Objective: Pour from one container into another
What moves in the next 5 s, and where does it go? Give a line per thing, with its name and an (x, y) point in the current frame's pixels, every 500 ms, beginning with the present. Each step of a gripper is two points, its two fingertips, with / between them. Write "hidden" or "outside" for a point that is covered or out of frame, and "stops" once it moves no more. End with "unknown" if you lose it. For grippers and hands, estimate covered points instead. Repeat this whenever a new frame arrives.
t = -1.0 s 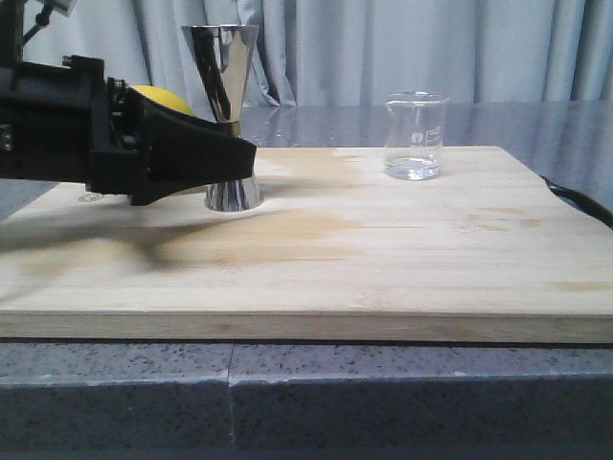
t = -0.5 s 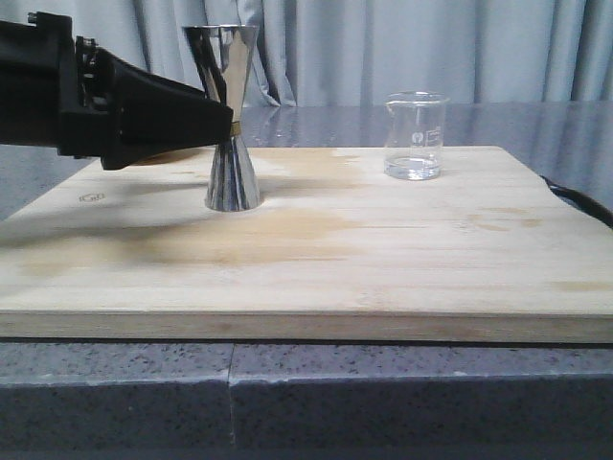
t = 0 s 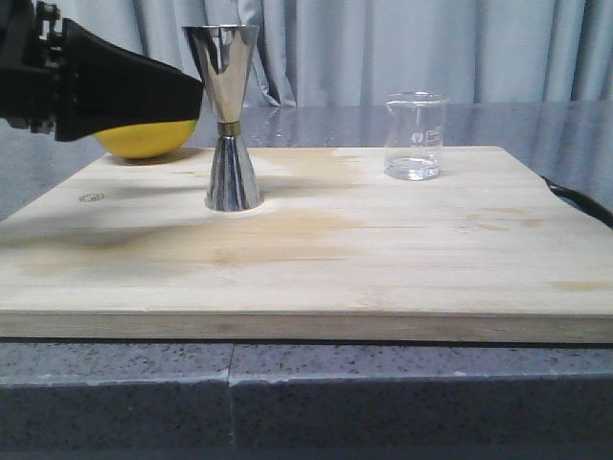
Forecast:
robot's left gripper: (187, 77)/(200, 88) outside outside stops

